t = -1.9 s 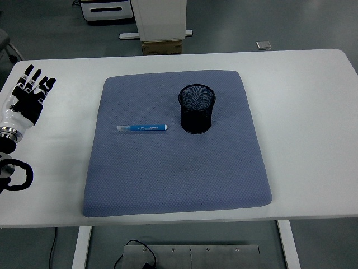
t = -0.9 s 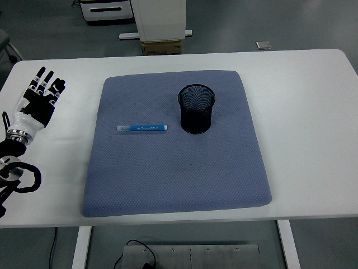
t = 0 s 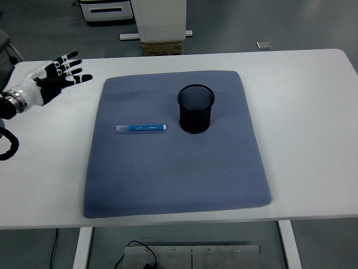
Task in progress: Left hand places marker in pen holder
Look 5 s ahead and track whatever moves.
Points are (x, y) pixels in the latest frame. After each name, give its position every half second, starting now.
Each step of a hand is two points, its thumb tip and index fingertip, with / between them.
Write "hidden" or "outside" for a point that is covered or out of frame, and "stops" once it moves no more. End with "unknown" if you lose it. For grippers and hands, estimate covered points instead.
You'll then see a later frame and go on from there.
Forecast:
left robot hand: (92, 77)/(78, 53) (120, 103)/(117, 63) (141, 125)/(149, 80) (141, 139)/(153, 94) (138, 141)/(148, 96) (141, 138)/(152, 104) (142, 134)/(152, 112) (143, 130)/(151, 118) (141, 130)/(149, 121) (140, 128)/(147, 123) (141, 125)/(148, 120)

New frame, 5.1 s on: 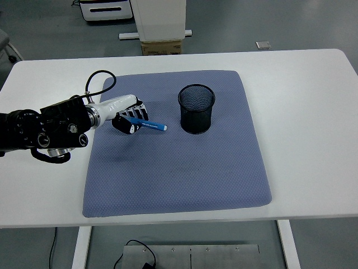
blue marker: (142, 123) (143, 111) (143, 98) (143, 80) (158, 68) (177, 65) (192, 75) (195, 96) (196, 107) stops
left robot hand: (141, 125)/(148, 120) (142, 113)/(148, 110) (142, 100)/(148, 97) (141, 81)/(148, 78) (155, 70)/(162, 67) (175, 66)/(182, 64) (191, 76)/(197, 74) (192, 84)/(204, 74) (187, 85)/(208, 41) (178, 53)/(185, 4) (117, 23)/(117, 4)

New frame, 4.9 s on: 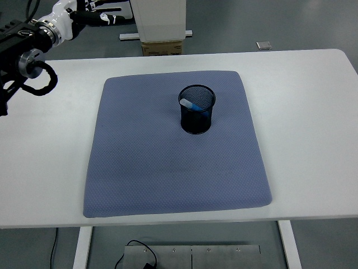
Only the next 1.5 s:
left robot hand: (125, 20)/(128, 0) (78, 39)/(63, 25) (43, 59)/(25, 49) (40, 64)/(23, 56)

